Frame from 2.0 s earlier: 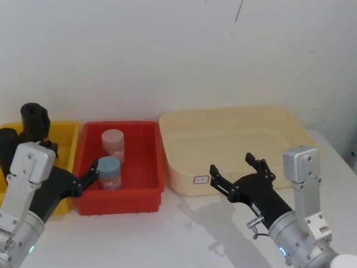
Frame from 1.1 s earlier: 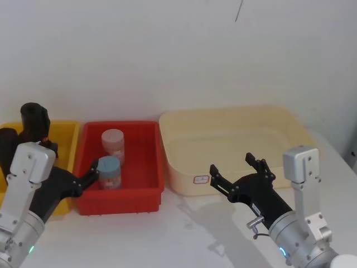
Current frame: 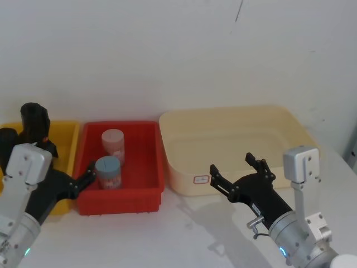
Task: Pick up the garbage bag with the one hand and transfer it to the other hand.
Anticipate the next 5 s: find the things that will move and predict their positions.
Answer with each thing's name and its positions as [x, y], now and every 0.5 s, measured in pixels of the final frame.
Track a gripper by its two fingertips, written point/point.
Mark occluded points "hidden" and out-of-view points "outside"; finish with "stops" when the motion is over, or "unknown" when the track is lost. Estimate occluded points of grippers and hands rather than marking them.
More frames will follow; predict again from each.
black garbage bag roll: [14, 162] [14, 162] [14, 162] [14, 162] [14, 162] [14, 162] [14, 162] [15, 162] [16, 158] [19, 134] [29, 87]
left gripper: [93, 163]/[46, 144] [63, 170]/[17, 151] [49, 171]/[10, 152] [34, 172]/[3, 154] [29, 168]/[0, 151] [29, 159]/[0, 145] [29, 151]/[0, 139] [25, 147]/[3, 139] [25, 143]/[3, 134] [27, 117]/[6, 108] [37, 67]/[14, 58]

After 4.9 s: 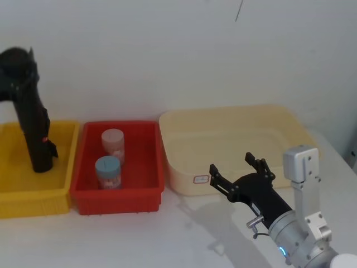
black garbage bag roll: [25, 90] [47, 73] [84, 82] [102, 85] [120, 88] [137, 92] [142, 95] [147, 98] [144, 99] [140, 100] [150, 97]
left gripper: [32, 70]/[10, 61] [54, 54]/[32, 44] [89, 64]/[68, 53] [107, 67]/[86, 56] [124, 70]/[104, 59] [142, 73]/[122, 63] [147, 76]/[128, 66] [152, 79]/[134, 69] [154, 82]/[136, 71] [152, 82]/[132, 71] [151, 80]/[127, 68]
right gripper: [213, 167]/[249, 155] [196, 163]/[231, 148] [163, 156]/[196, 133] [155, 151]/[186, 127] [146, 146]/[176, 121] [137, 141]/[166, 114] [131, 135]/[160, 111] [125, 130]/[154, 107] [124, 123]/[147, 107] [122, 121]/[142, 108] [135, 115]/[154, 104]

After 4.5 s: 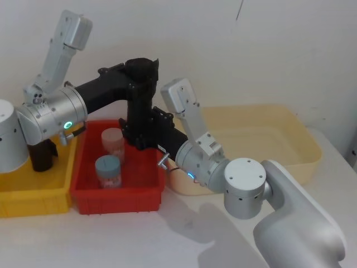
black garbage bag roll: [140, 100] [150, 97] [161, 94] [175, 92] [201, 95] [211, 145] stops
left gripper: [152, 82]/[132, 71] [151, 80]/[127, 68] [150, 77]/[123, 65] [145, 74]/[115, 64] [115, 69]/[81, 61] [89, 68]/[54, 62] [83, 68]/[47, 62] stops
right gripper: [122, 121]/[142, 108] [135, 115]/[154, 104] [148, 109]/[166, 99] [163, 103]/[181, 95] [191, 107]/[210, 99] [202, 113]/[237, 99] [202, 116]/[238, 100] [192, 120]/[225, 100] [165, 133]/[191, 109] [134, 146]/[157, 119] [116, 160]/[139, 134]

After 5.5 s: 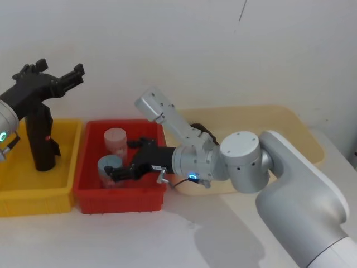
small jar with blue lid: [109, 174] [109, 174] [110, 173] [113, 167] [124, 152] [161, 108] [174, 125] [178, 143] stops
right gripper: [107, 169]/[129, 143] [102, 170]/[125, 146] [99, 170]/[121, 149] [103, 164]/[120, 149] [114, 147]/[132, 134] [153, 100]/[172, 92] [181, 92]/[206, 84] [199, 95]/[228, 85] [197, 101]/[228, 86] [184, 113]/[219, 90] [175, 120]/[212, 95]

